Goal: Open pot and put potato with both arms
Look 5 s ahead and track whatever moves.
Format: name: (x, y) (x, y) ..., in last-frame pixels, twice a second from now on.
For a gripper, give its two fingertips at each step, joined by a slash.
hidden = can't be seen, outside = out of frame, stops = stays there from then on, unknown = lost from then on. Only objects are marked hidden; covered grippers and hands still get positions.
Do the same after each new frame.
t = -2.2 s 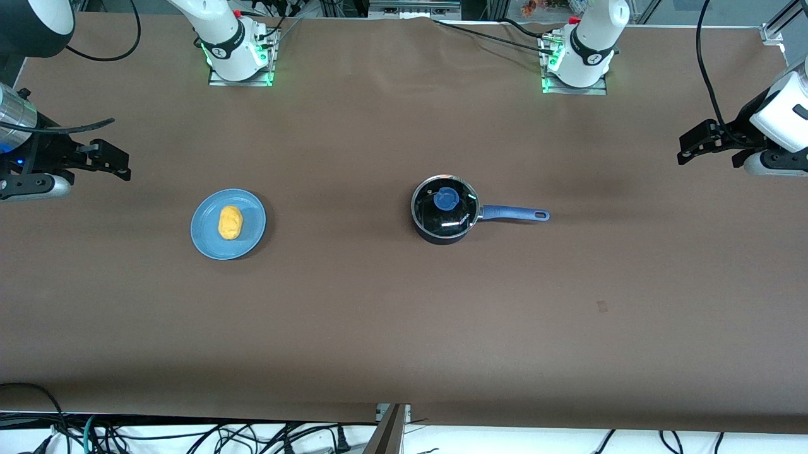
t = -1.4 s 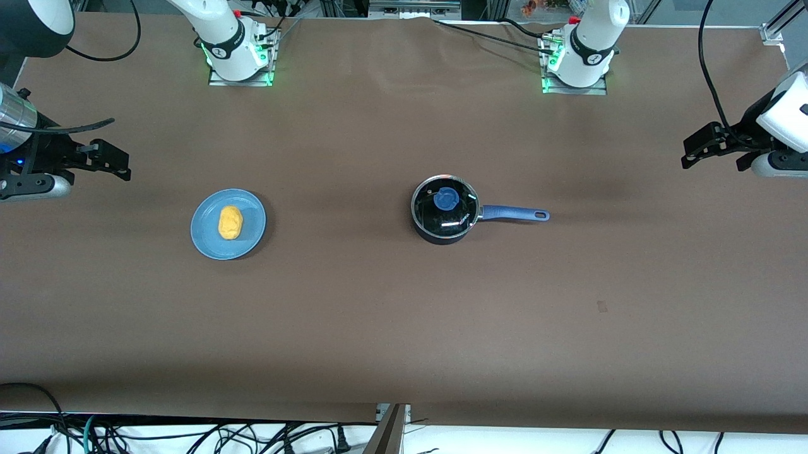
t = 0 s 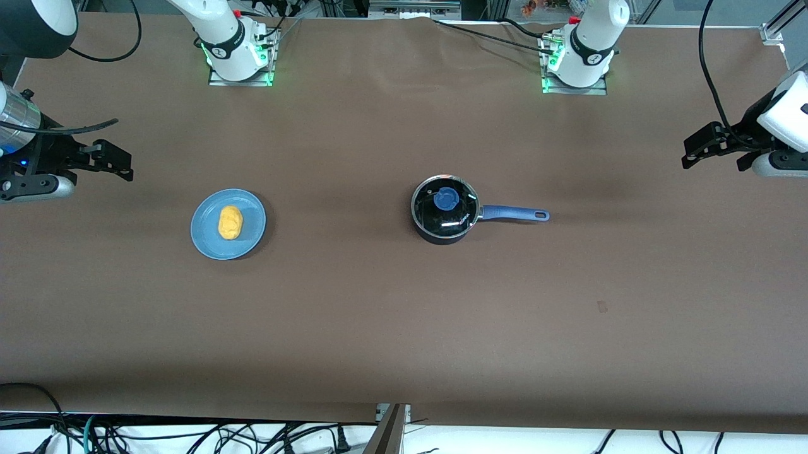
robot's left gripper: (688, 162)/(740, 162) (687, 161)/(739, 162) (685, 163)/(736, 164) (681, 164)/(732, 163) (674, 164)/(725, 164) (667, 164)/(718, 165) (655, 164)/(706, 167) (593, 174)/(637, 182) (504, 178)/(545, 179) (435, 182)/(471, 183) (430, 185)/(465, 187)
robot's right gripper: (78, 181)/(129, 176) (93, 188)/(143, 183) (138, 220)/(182, 214) (171, 231)/(211, 229) (186, 227)/(223, 225) (195, 223)/(230, 223) (195, 222)/(230, 222) (195, 222)/(230, 222) (196, 221)/(231, 222) (204, 217)/(238, 218) (208, 220)/(240, 220)

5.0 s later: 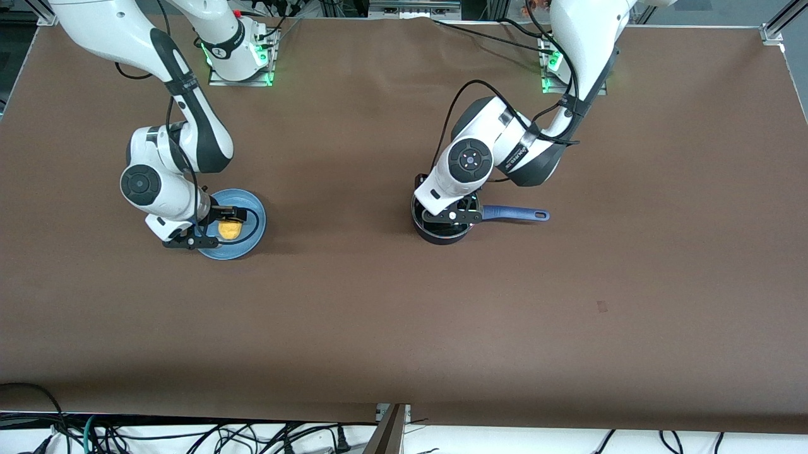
yellow potato: (230, 222) (229, 222) (226, 222) (224, 227) (226, 232) (263, 225) (322, 220) (384, 215) (434, 212) (438, 211) (442, 209)
glass lid with blue knob: (444, 206) (444, 206) (444, 206) (444, 206) (457, 212) (522, 214) (564, 218) (594, 222) (617, 227) (617, 235) (617, 242)
robot's left gripper: (429, 184)/(464, 185) (431, 192)/(465, 193) (434, 193)/(460, 195) (440, 195)/(455, 195) (445, 201)/(461, 201) (515, 204)/(532, 206) (613, 195)/(630, 201) (625, 211)/(640, 216) (616, 215)/(630, 220) (621, 223)/(649, 235) (638, 222)/(676, 237)
robot's right gripper: (207, 220)/(240, 220) (210, 223)/(242, 223) (218, 225)/(237, 225) (217, 229)/(236, 229) (215, 234)/(235, 233) (245, 230)/(267, 229) (343, 200)/(365, 204) (405, 202)/(425, 207) (430, 211)/(449, 216) (438, 206)/(456, 210) (436, 206)/(454, 211)

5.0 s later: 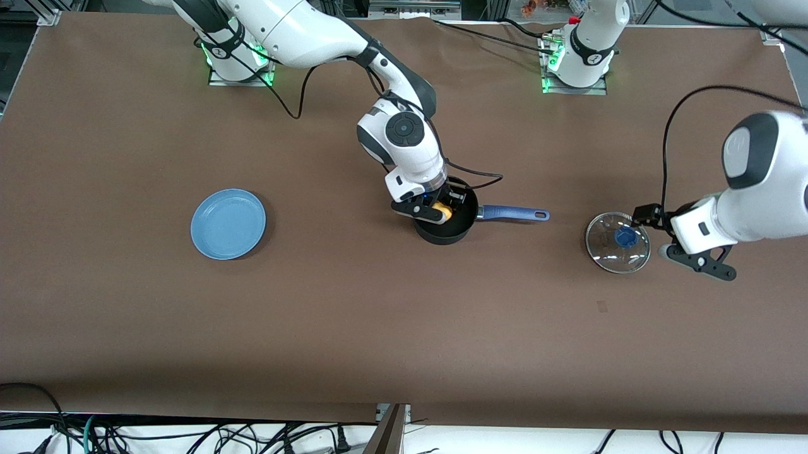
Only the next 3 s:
yellow potato: (442, 209) (449, 213) (455, 217) stops
robot's left gripper: (638, 220)/(676, 235) (638, 184)/(685, 195) (650, 174)/(703, 180) (652, 166)/(704, 166) stops
robot's right gripper: (436, 206)/(454, 211) (429, 205)/(459, 213) (417, 201)/(451, 209) (346, 216)/(386, 215) (242, 229)/(287, 219) (122, 202)/(174, 194) (61, 164)/(116, 163)

